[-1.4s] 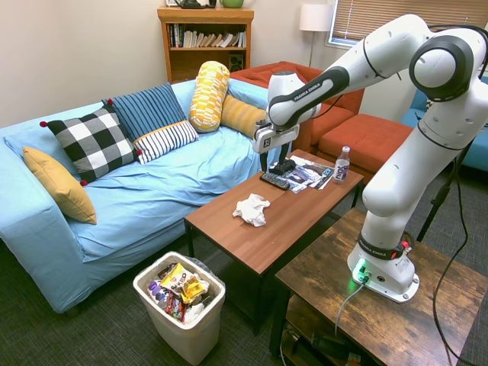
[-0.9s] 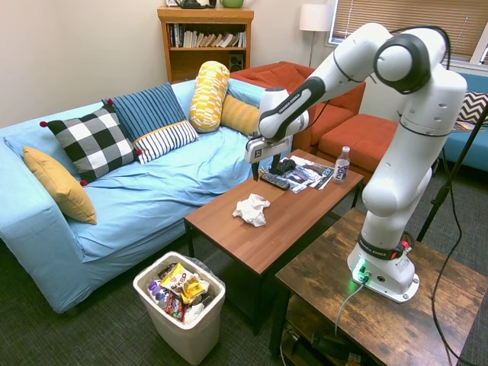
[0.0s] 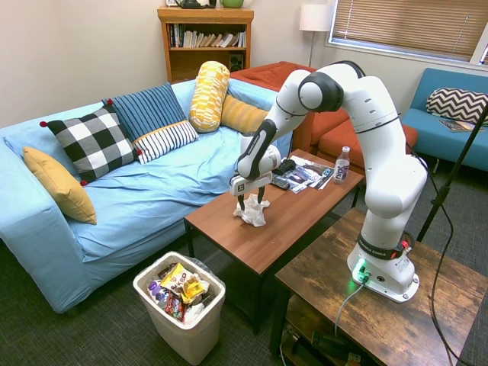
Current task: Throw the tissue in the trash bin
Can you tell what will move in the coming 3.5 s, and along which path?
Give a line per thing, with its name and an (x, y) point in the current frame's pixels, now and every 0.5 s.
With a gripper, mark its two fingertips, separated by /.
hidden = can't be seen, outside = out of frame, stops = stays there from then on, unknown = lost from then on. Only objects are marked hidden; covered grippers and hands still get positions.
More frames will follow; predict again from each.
crumpled white tissue: (252, 210) (251, 210) (252, 210) (252, 208) (252, 206) (236, 205) (208, 233) (190, 267)
robot gripper: (243, 210)/(259, 203) (243, 215)/(258, 208) (245, 213)/(255, 209) (246, 210)/(253, 206) (248, 206)/(250, 204) (233, 204)/(235, 202) (206, 232)/(208, 230) (186, 266)/(188, 264)

